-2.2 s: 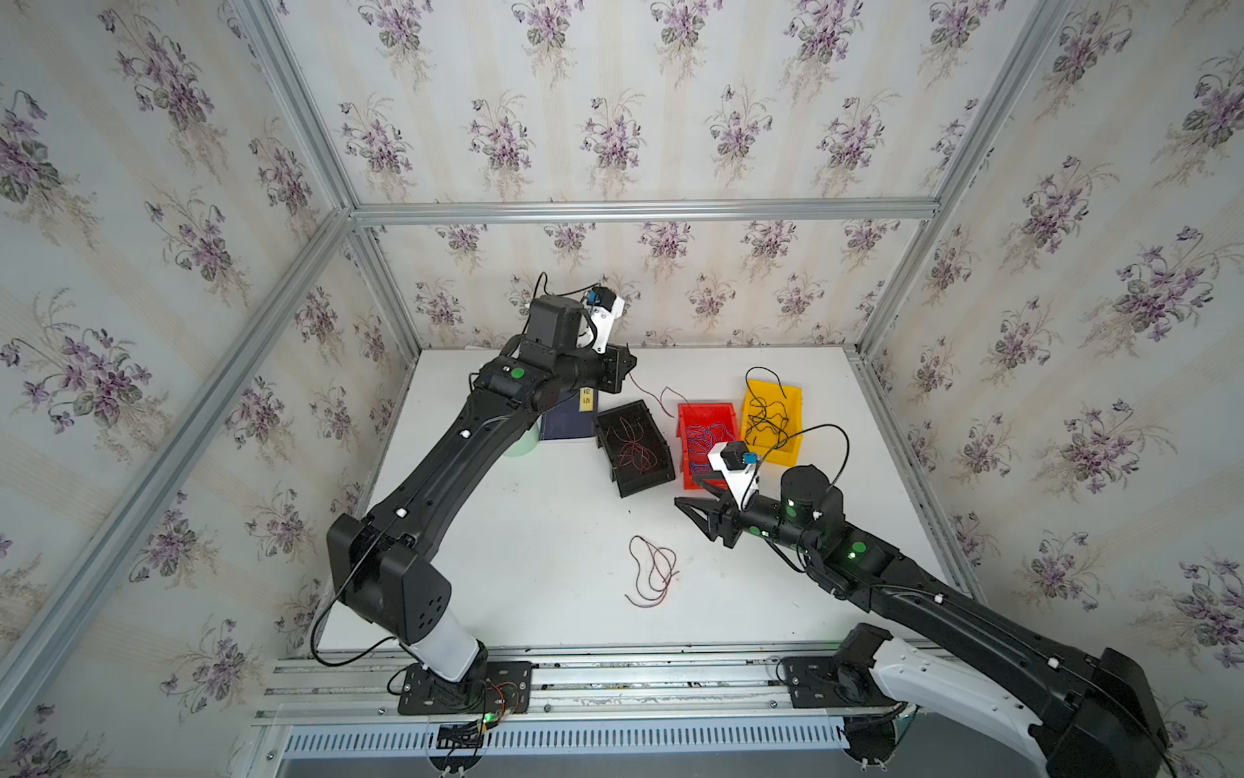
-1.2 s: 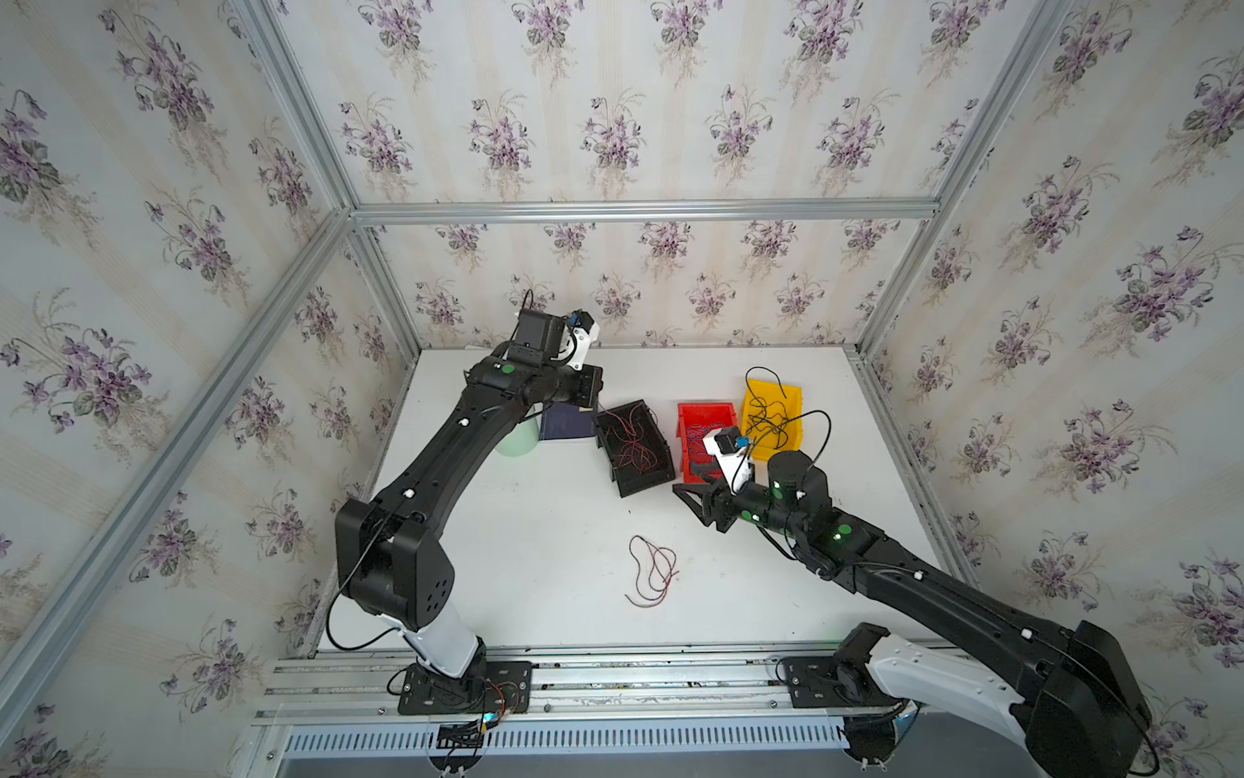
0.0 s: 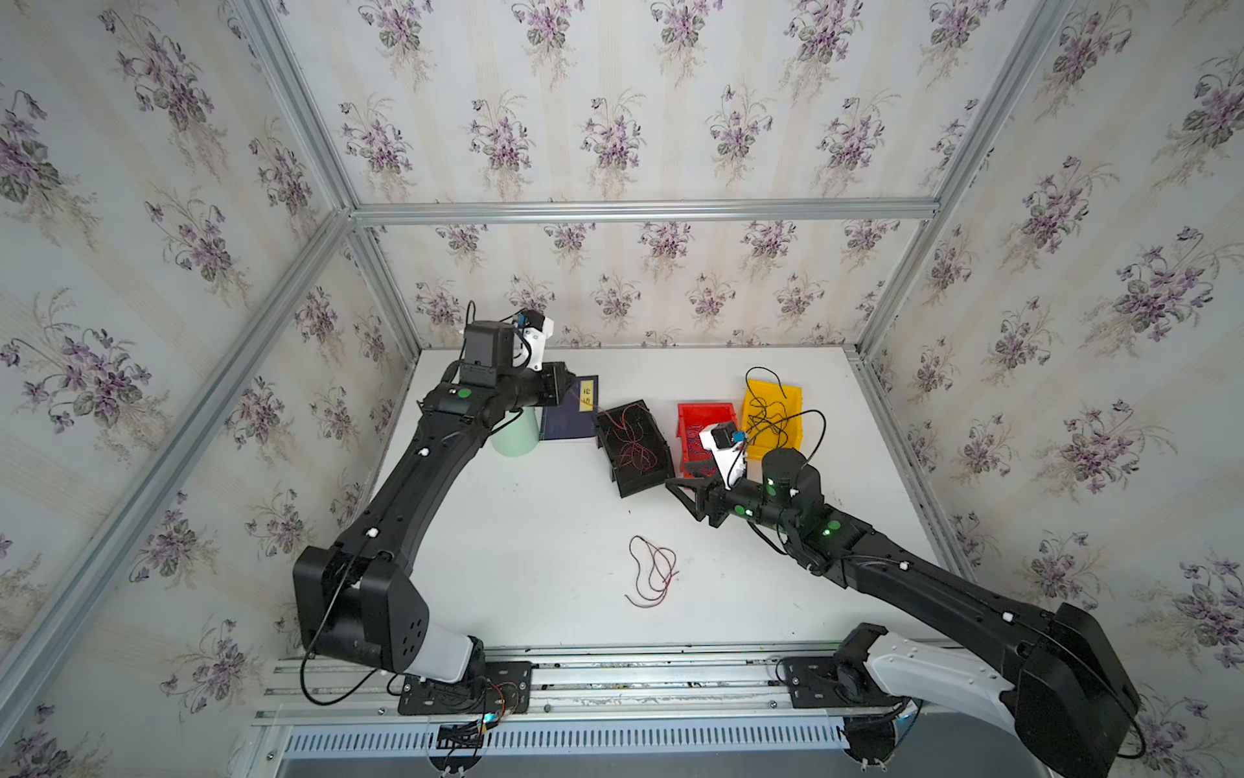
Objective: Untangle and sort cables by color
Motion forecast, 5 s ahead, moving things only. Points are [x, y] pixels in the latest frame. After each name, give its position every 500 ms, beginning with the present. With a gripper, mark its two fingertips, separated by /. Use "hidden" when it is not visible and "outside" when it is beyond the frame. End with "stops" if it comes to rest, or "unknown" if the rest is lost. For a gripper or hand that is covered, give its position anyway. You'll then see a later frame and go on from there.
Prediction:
red cable: [628, 436] [652, 397] [659, 390] [641, 421] [632, 435] [634, 444] stops
robot's left gripper: [574, 378]/[575, 378] [650, 333]/[651, 333] [637, 348]/[638, 349] [619, 373]/[620, 373] [609, 394]/[610, 394] [624, 414]/[625, 415] [632, 427]/[633, 427] [616, 411]/[642, 426] [604, 384]/[642, 401] [575, 431]/[617, 446] [557, 477]/[600, 489]
robot's right gripper: [667, 482]/[684, 467] [679, 479]/[697, 464] [685, 487]/[703, 472] [683, 496]/[701, 481] [678, 492]/[696, 478] [678, 483]/[696, 469] [678, 481]/[697, 468] [680, 481]/[698, 468] [678, 483]/[696, 470] [670, 524]/[684, 519] [652, 543]/[663, 537]

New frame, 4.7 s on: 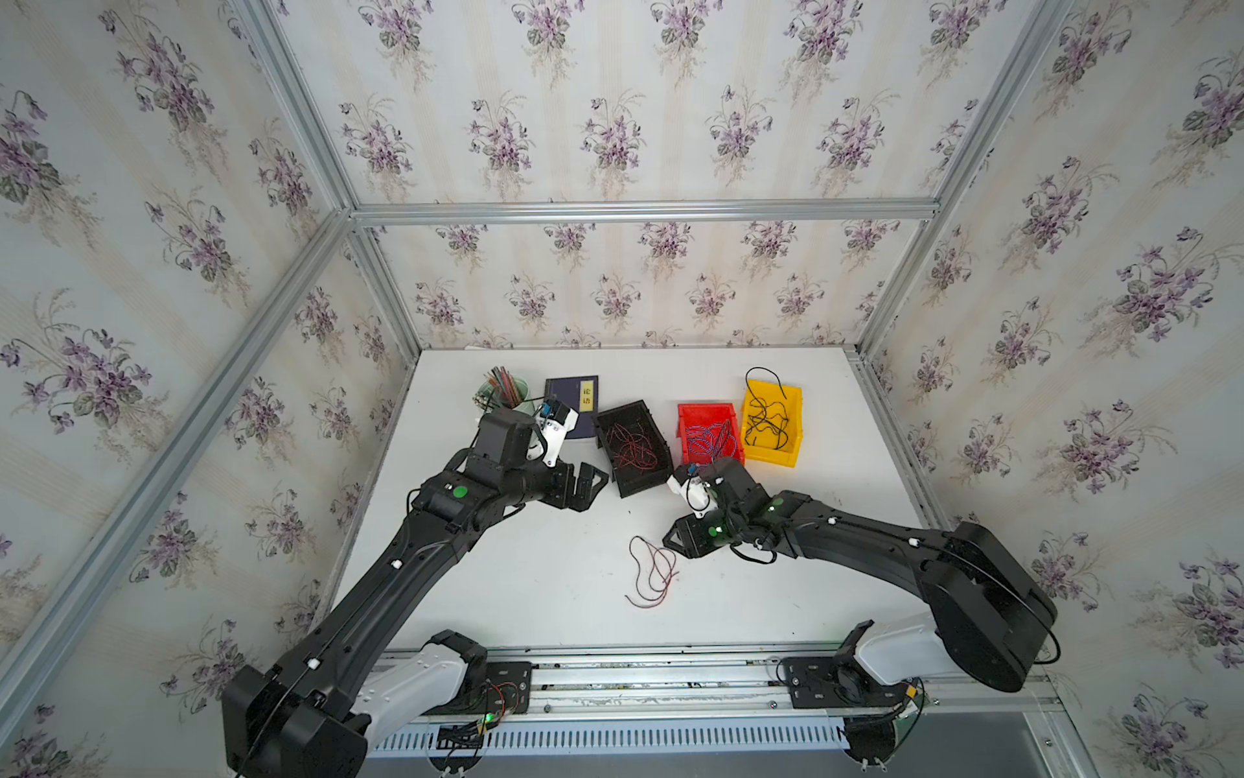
red cable: [653, 572] [653, 572] [653, 572] [651, 570] [650, 541] [646, 510] [641, 488] [652, 486] [651, 466] [645, 440] [633, 438]
robot's left gripper: [564, 464]/[606, 478] [553, 478]/[597, 491] [552, 479]/[596, 490] [548, 481]/[593, 493] [557, 480]/[600, 493] [622, 490]/[654, 518] [640, 488]/[647, 492] [637, 493]/[638, 494] [634, 487]/[635, 487] [585, 498]/[586, 499] [563, 469]/[564, 469]
robot's right gripper: [665, 542]/[678, 536] [648, 544]/[657, 538] [647, 553]/[655, 546] [648, 545]/[648, 545] [647, 512]/[648, 511] [641, 468]/[642, 468] [642, 460]/[643, 459] [670, 447]/[671, 447] [678, 423]/[679, 423] [728, 365]/[729, 366] [764, 366]/[764, 367]

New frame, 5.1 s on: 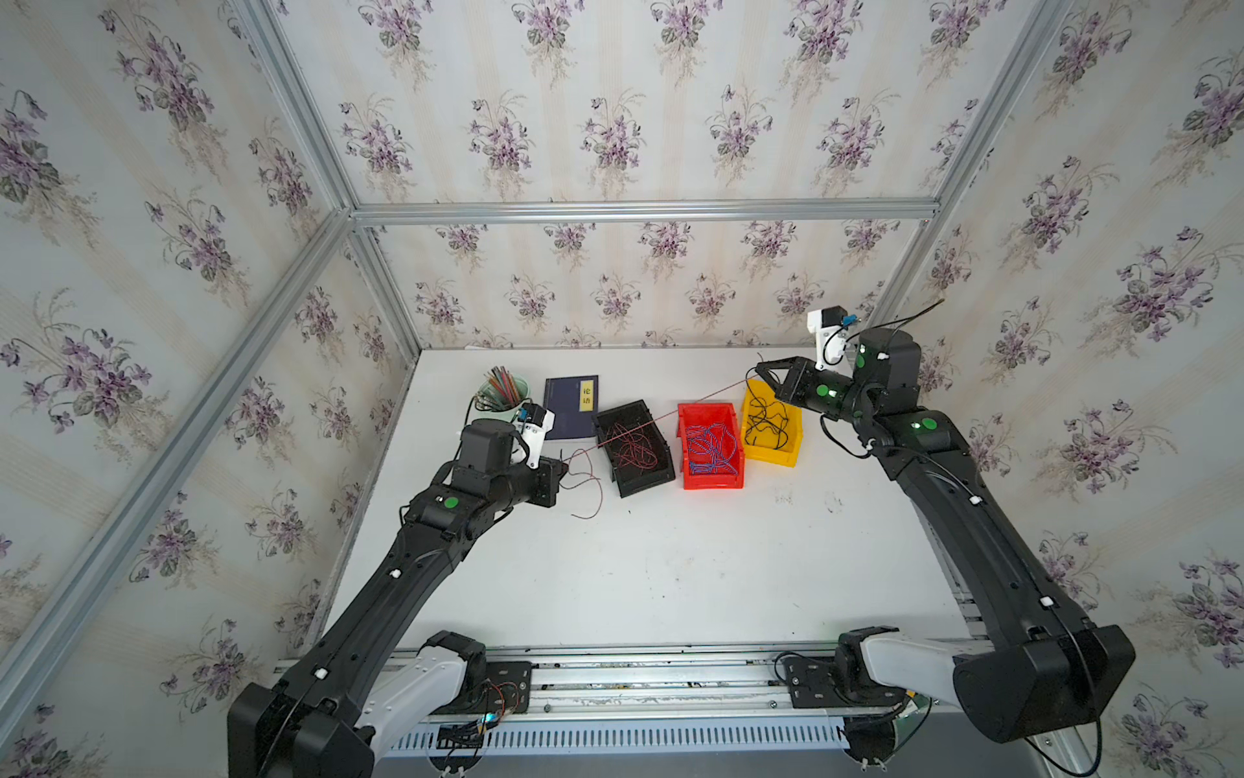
red cable: [630, 440] [651, 414] [670, 402] [687, 376] [702, 340] [706, 319] [702, 318] [689, 326] [683, 333] [702, 324] [732, 308]
robot's left gripper: [562, 469]/[563, 469] [566, 457]/[568, 457] [549, 460]/[583, 466] [570, 467]/[605, 482] [593, 417]/[630, 448] [669, 408]/[688, 456] [679, 421]/[692, 457] [618, 387]/[652, 415] [599, 410]/[633, 442] [642, 425]/[662, 465] [658, 440]/[659, 442]
robot's right gripper: [762, 366]/[763, 366] [708, 349]/[708, 349] [684, 308]/[685, 308] [687, 270]/[687, 270] [711, 212]/[711, 212] [734, 185]/[734, 185] stops

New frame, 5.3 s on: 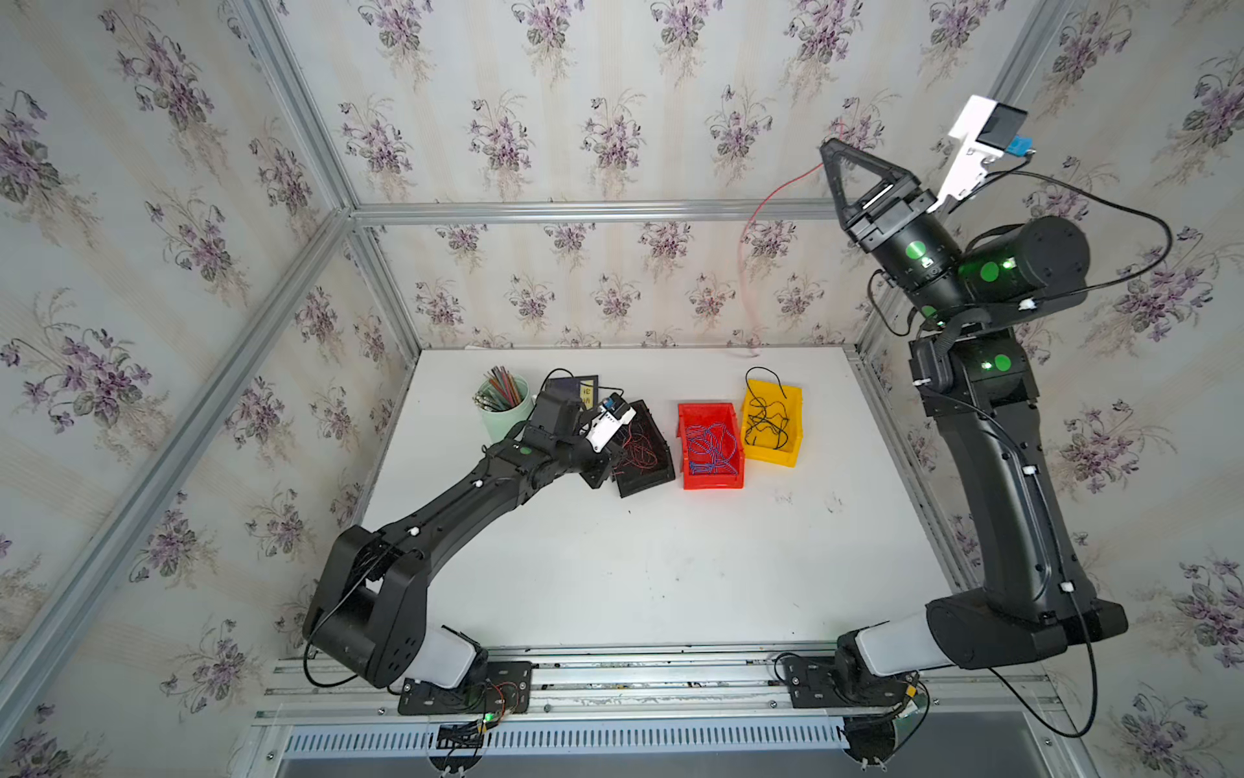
red cable: [750, 298] [766, 342] [758, 346] [730, 354] [702, 362] [674, 370] [656, 386] [643, 401] [637, 409] [634, 431] [634, 444]
robot's left gripper: [625, 454]/[627, 455] [622, 427]/[623, 428] [639, 417]/[640, 418] [625, 422]/[641, 431] [601, 394]/[631, 410] [554, 407]/[595, 432] [511, 442]/[562, 467] [500, 453]/[552, 478] stops
robot's right gripper: [825, 146]/[825, 146] [808, 207]/[808, 207] [791, 234]/[791, 235] [790, 239]/[790, 240] [761, 247]/[761, 247] [709, 259]/[709, 259] [669, 278]/[670, 279] [645, 306]/[646, 306] [626, 318]/[626, 319] [593, 352]/[593, 352] [600, 382]/[600, 382]

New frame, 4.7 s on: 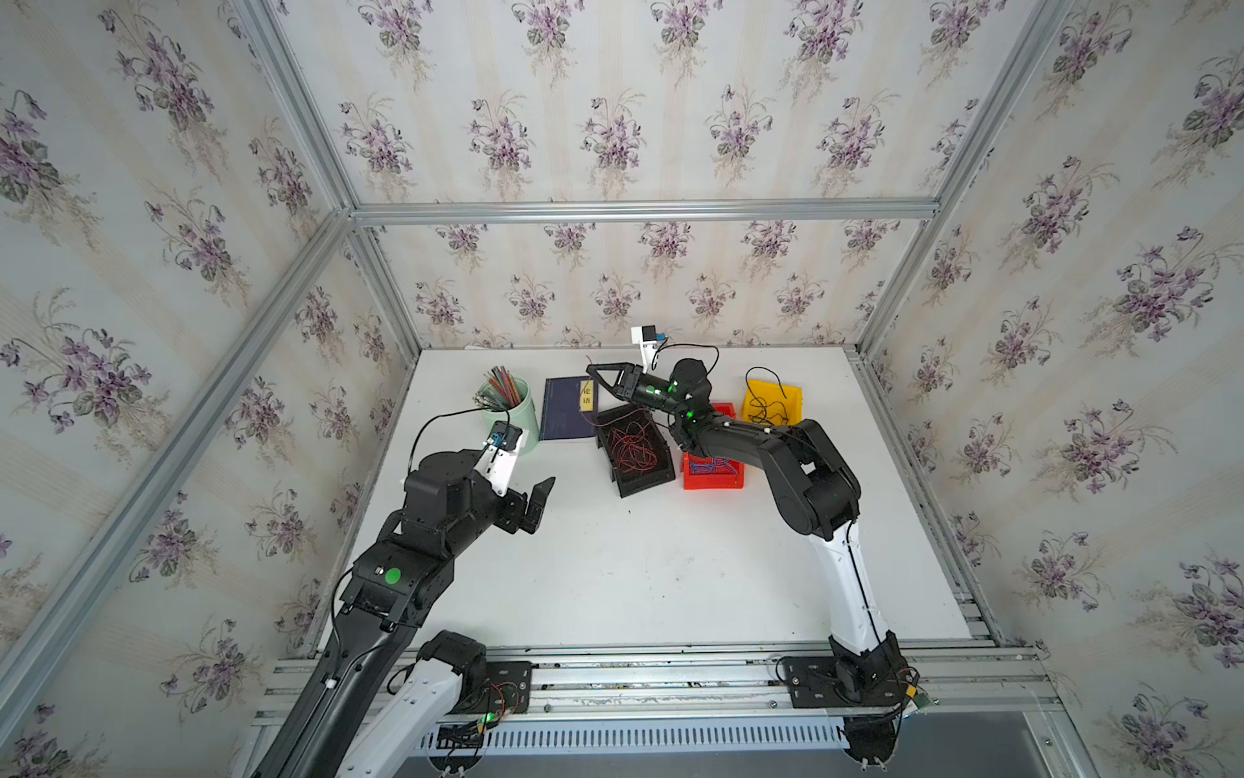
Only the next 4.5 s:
robot's left gripper: [501, 454]/[552, 479] [503, 459]/[554, 483] [510, 455]/[559, 478] [512, 455]/[561, 479] [516, 455]/[565, 477] [500, 468]/[552, 481] [477, 488]/[530, 491] [468, 484]/[519, 485] [483, 450]/[529, 458] [476, 438]/[523, 444]
robot's right gripper: [588, 367]/[589, 367] [610, 394]/[610, 394] [621, 408]/[621, 408] [616, 423]/[621, 422] [613, 392]/[629, 388] [770, 384]/[788, 388] [814, 452]/[833, 458] stops

